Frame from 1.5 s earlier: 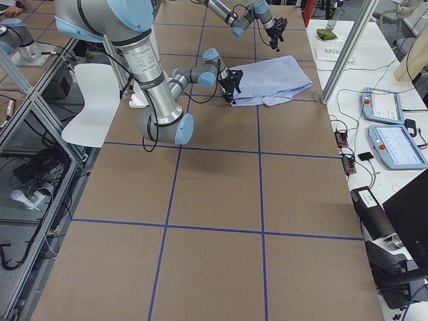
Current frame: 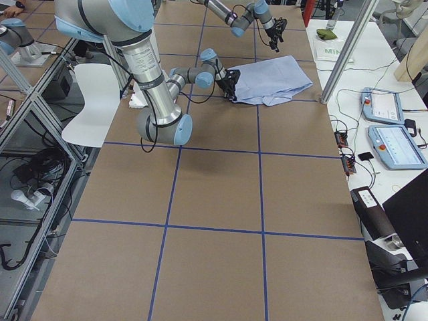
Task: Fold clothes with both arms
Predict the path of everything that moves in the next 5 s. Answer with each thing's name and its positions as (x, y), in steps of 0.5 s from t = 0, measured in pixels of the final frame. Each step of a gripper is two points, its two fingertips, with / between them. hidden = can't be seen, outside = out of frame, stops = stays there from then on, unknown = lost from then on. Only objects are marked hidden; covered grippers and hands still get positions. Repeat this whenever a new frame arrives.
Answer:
light blue shirt: (267, 82) (267, 81) (266, 81) (266, 81) (266, 81) (266, 81) (266, 81) (266, 81) (264, 83) (260, 87) (253, 90)
robot's left gripper: (282, 43)/(278, 53) (269, 47)/(266, 53) (237, 59)/(238, 62) (223, 69)/(225, 71) (219, 71)/(220, 74) (215, 72)/(216, 75) (214, 74)/(215, 76) (214, 74)/(215, 76) (215, 75)/(215, 75) (213, 72)/(213, 72) (207, 59)/(207, 59)
robot's right gripper: (236, 100)/(235, 100) (235, 94)/(235, 94) (235, 94)/(235, 94) (235, 93)/(235, 94) (235, 93)/(235, 94) (235, 93)/(235, 93) (235, 93)/(235, 94) (235, 93)/(235, 93) (235, 93)/(235, 94) (230, 94)/(229, 94) (207, 85)/(207, 86)

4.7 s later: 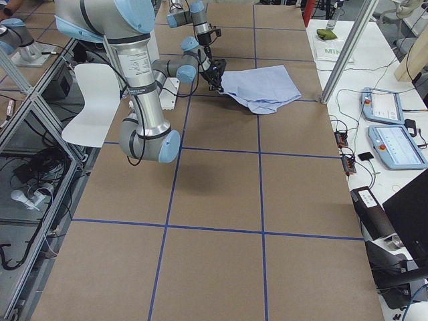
light blue shirt: (259, 88) (250, 91) (240, 94) (231, 96) (234, 97) (237, 98) stops
robot's left gripper: (211, 68)/(212, 68) (202, 53)/(202, 53) (200, 52)/(200, 52) (219, 57)/(219, 57) (242, 62)/(242, 62) (252, 74)/(252, 74) (256, 77)/(256, 78) (253, 56)/(251, 61) (250, 25)/(246, 33) outside/(246, 8) outside
robot's right gripper: (223, 91)/(223, 92) (197, 80)/(197, 80) (197, 79)/(197, 79) (218, 79)/(218, 79) (240, 87)/(240, 88) (254, 99)/(254, 100) (256, 100)/(255, 103) (256, 94)/(254, 105) (258, 112)/(261, 125) (250, 166)/(259, 183) (218, 199)/(225, 222)

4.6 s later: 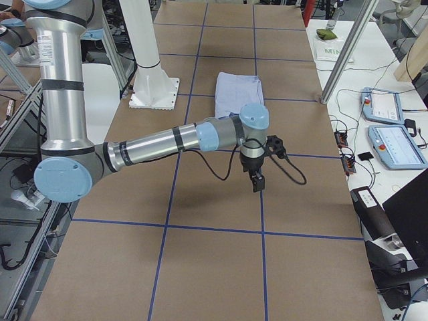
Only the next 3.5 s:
robot's left gripper: outside/(246, 5) outside outside/(230, 3) outside outside stops
robot's right gripper: (246, 172)/(256, 190) (217, 200)/(223, 223) (219, 196)/(221, 220) stops

